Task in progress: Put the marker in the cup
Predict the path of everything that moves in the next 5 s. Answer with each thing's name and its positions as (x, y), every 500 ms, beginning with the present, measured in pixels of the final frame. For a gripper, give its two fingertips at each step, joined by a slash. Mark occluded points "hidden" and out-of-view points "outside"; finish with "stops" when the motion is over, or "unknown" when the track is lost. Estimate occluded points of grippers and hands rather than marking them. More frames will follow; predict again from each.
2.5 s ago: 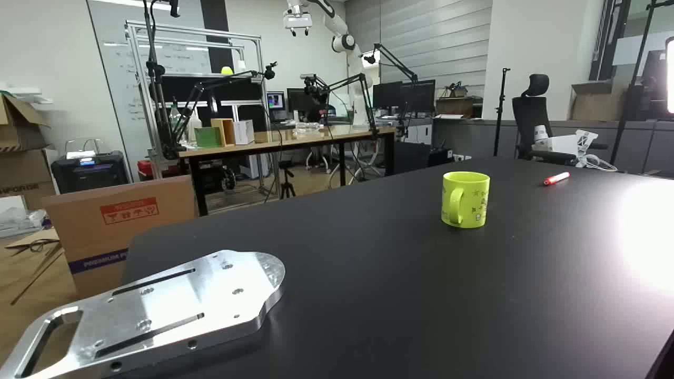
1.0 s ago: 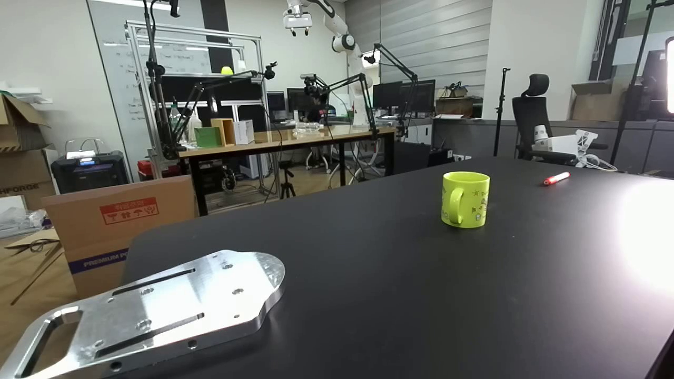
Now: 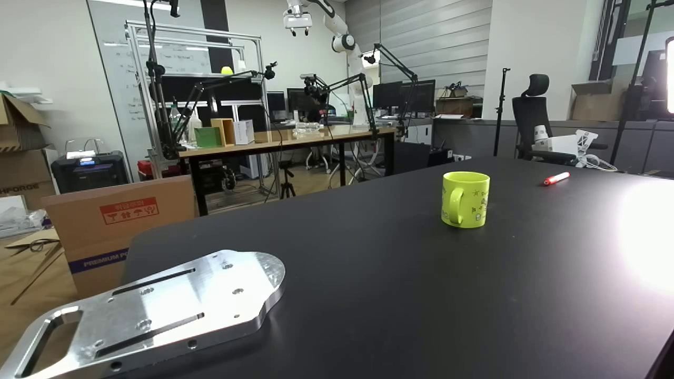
gripper: outside (641, 32)/(603, 24) (613, 51)/(569, 48) (606, 69)/(563, 65) (602, 73)/(559, 69) (600, 73)/(558, 68) (566, 90)/(531, 83) (566, 115)/(532, 109) (583, 135)/(547, 133) (585, 155)/(549, 153) (586, 164)/(549, 163)

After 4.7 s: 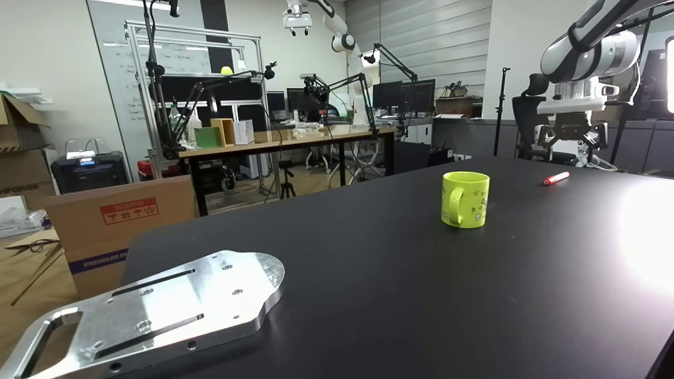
white marker with red cap: (556, 178) (556, 178) (556, 178) (556, 178) (556, 178) (552, 178) (545, 179) (522, 174) (520, 153) (524, 132) (531, 115)
gripper: (588, 161)/(551, 159) (582, 166)/(546, 165) (577, 167)/(541, 166) (576, 169)/(541, 167) (575, 180)/(542, 178) (559, 182)/(543, 180) (551, 183)/(542, 182) (525, 180)/(515, 179) (516, 160)/(506, 160) (541, 133)/(529, 136) (545, 114)/(532, 116)

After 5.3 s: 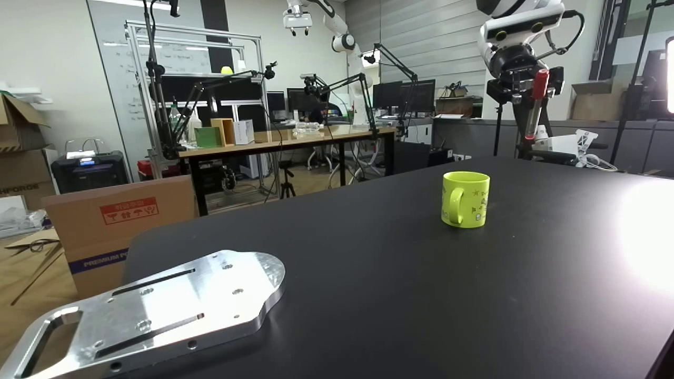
white marker with red cap: (535, 105) (528, 107) (528, 107) (528, 107) (517, 115) (505, 123) (493, 131) (482, 145) (471, 158) (475, 170) (462, 192)
gripper: (546, 107)/(532, 109) (539, 108)/(525, 110) (538, 108)/(524, 110) (538, 108)/(524, 110) (534, 109)/(520, 110) (522, 118)/(508, 119) (502, 135)/(488, 134) (486, 145)/(473, 144) (481, 159)/(468, 157) (487, 168)/(474, 167) (493, 163)/(464, 160)

